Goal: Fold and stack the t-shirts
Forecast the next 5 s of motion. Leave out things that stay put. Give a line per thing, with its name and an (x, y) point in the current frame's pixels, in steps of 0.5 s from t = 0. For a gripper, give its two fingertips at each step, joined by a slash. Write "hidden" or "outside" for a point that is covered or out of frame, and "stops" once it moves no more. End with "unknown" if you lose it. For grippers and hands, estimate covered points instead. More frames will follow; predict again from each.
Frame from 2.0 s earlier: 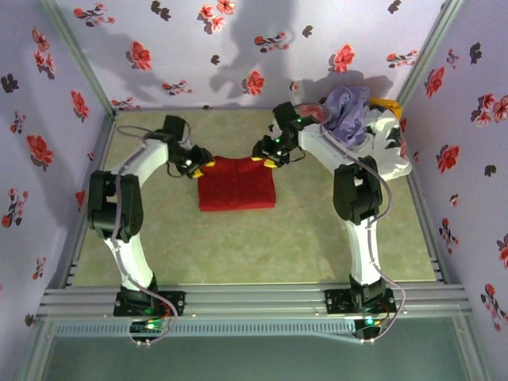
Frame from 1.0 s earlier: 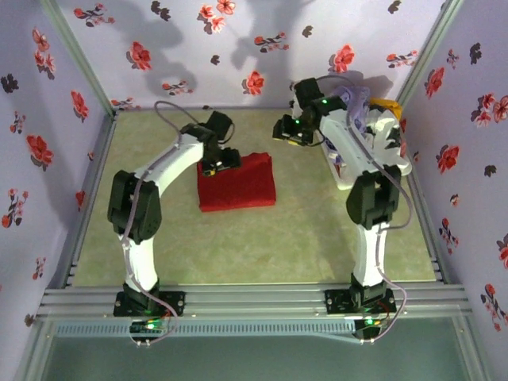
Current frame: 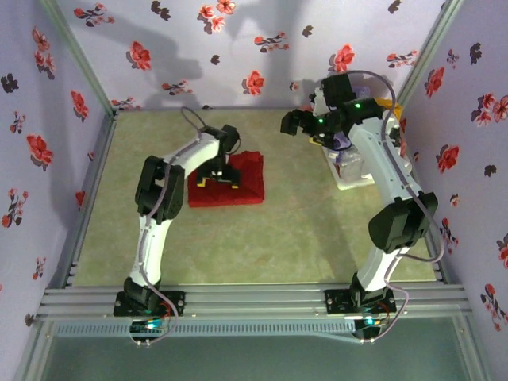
folded red t-shirt: (226, 179) (199, 171) (199, 171) (194, 168) (178, 158) (169, 153) (161, 147) (155, 143) (160, 146) stops
robot's left gripper: (205, 186)/(231, 187) (174, 164)/(201, 168) (188, 182)/(214, 180) (186, 186)/(211, 181) (166, 175)/(191, 169) (150, 163)/(173, 155) (139, 157)/(160, 144) (144, 159)/(167, 151) (153, 161)/(178, 159) (171, 160)/(196, 161) (180, 152)/(194, 153)
robot's right gripper: (284, 131)/(309, 140) (289, 141)/(314, 150) (289, 142)/(315, 151) (290, 143)/(315, 152) (289, 143)/(314, 153) (288, 147)/(312, 157) (285, 146)/(309, 157) stops

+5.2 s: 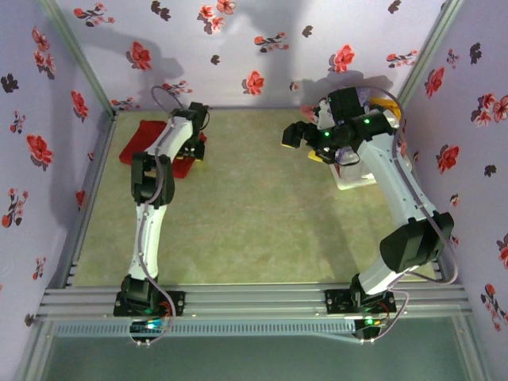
folded red t-shirt: (164, 148) (159, 147) (146, 144) stops
robot's left gripper: (183, 158)/(195, 159) (181, 157)/(187, 158) (166, 152)/(171, 152) (165, 149)/(172, 148) (170, 147)/(185, 144) (183, 143)/(201, 140) (165, 144)/(192, 139) (148, 190)/(177, 189) (142, 188)/(170, 187) (143, 182)/(171, 182) (135, 177)/(163, 173)
robot's right gripper: (285, 143)/(308, 155) (284, 144)/(307, 156) (282, 145)/(306, 157) (282, 146)/(305, 157) (282, 145)/(306, 157) (282, 145)/(306, 157) (298, 158)/(324, 166) (333, 181)/(363, 185) (350, 176)/(378, 184) (355, 167)/(382, 177) (353, 162)/(380, 171)

